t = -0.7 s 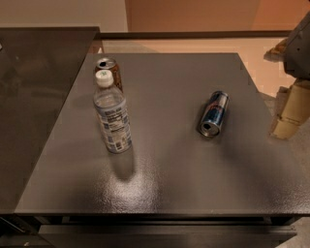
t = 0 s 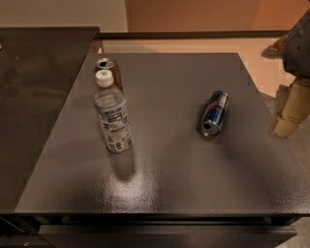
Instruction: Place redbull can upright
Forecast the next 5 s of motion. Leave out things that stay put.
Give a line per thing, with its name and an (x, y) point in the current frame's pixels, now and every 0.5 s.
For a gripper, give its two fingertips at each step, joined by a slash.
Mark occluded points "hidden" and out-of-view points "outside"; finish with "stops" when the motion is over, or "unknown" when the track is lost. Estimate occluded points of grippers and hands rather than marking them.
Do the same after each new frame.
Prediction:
robot gripper: (262, 55)/(271, 135) (244, 55)/(266, 135) (226, 56)/(260, 136) (210, 60)/(255, 134) (198, 66)/(252, 132) (188, 77)/(252, 131) (179, 88)/(250, 129) (176, 94)/(248, 130) (180, 106)/(234, 132) (188, 118)/(218, 133) (192, 115)/(214, 128)

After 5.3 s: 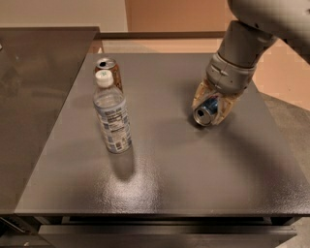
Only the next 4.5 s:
blue and silver Red Bull can: (214, 106) (214, 95) (214, 87) (212, 83) (211, 78) (213, 79) (215, 82) (218, 85) (221, 90) (222, 92)
robot gripper: (192, 109)/(213, 124) (192, 94)/(209, 113) (191, 80)/(202, 101) (194, 71)/(201, 93) (197, 62)/(199, 86) (205, 60)/(201, 81) (212, 62)/(204, 81) (217, 66)/(209, 83) (221, 71)/(213, 86) (223, 73)/(215, 88)

